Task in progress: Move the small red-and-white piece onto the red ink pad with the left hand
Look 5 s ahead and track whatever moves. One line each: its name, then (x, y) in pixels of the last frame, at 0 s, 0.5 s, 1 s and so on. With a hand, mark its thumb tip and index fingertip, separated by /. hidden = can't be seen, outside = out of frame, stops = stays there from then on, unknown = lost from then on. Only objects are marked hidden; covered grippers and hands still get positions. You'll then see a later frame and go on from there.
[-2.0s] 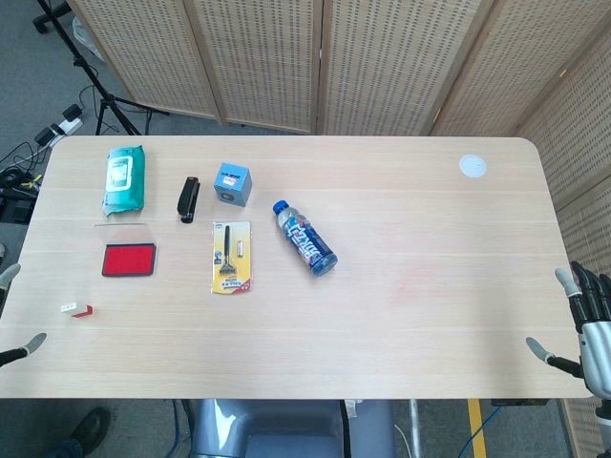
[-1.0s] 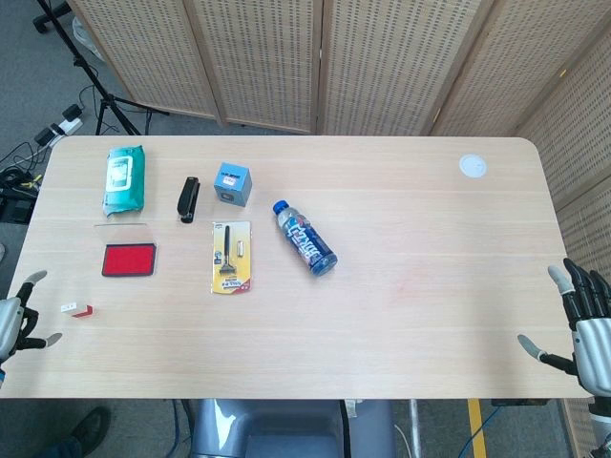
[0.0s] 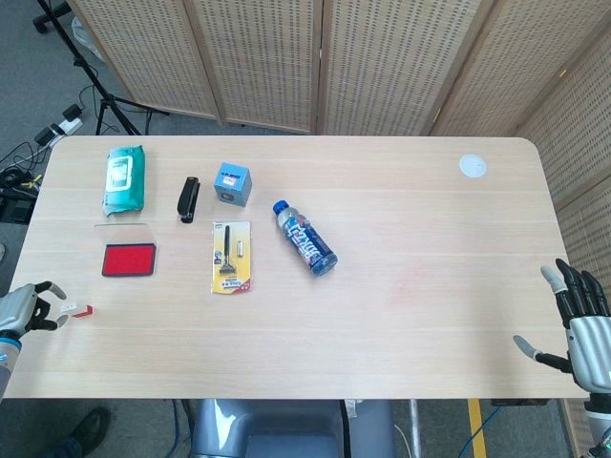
small red-and-white stamp: (76, 309) (76, 309) (76, 309) (76, 311) (72, 312) (74, 288) (91, 248) (101, 249) (111, 249) (119, 252) (121, 255)
left robot hand: (67, 316)/(66, 299) (67, 314)/(67, 301) (67, 313)/(68, 302) (66, 312)/(68, 304) (62, 306)/(67, 300) (63, 285)/(69, 278) (80, 247)/(86, 239) (92, 248)/(97, 240) (103, 248)/(107, 240) (112, 252)/(115, 245) (114, 255)/(117, 248)
right robot hand: (515, 336)/(542, 267) (514, 337)/(541, 267) (515, 337)/(543, 267) (516, 337)/(546, 266) (517, 337)/(547, 266) (518, 335)/(548, 265) (516, 332)/(545, 262) (515, 331)/(543, 261) (518, 327)/(548, 258) (522, 326)/(552, 256) (523, 326)/(554, 256)

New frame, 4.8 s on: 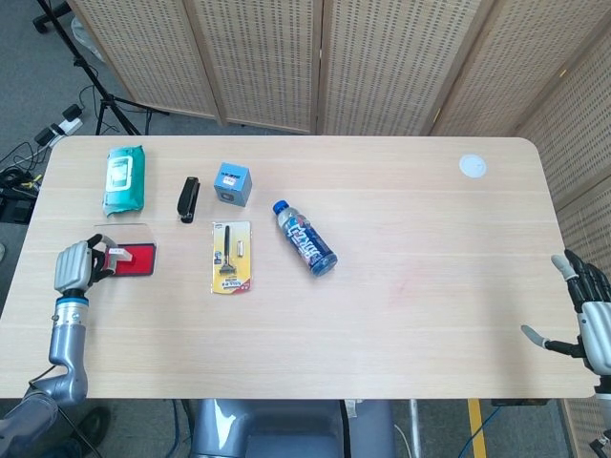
small red-and-white stamp: (120, 255) (121, 256) (121, 257) (120, 254) (116, 259) (116, 279) (121, 283) stops
left robot hand: (114, 255)/(116, 247) (115, 256)/(118, 248) (116, 257)/(118, 249) (113, 254)/(117, 246) (108, 259)/(113, 251) (105, 279)/(112, 271) (111, 283)/(116, 275) (115, 284)/(120, 277) (115, 285)/(120, 277) (112, 285)/(115, 273) (102, 283)/(96, 254)

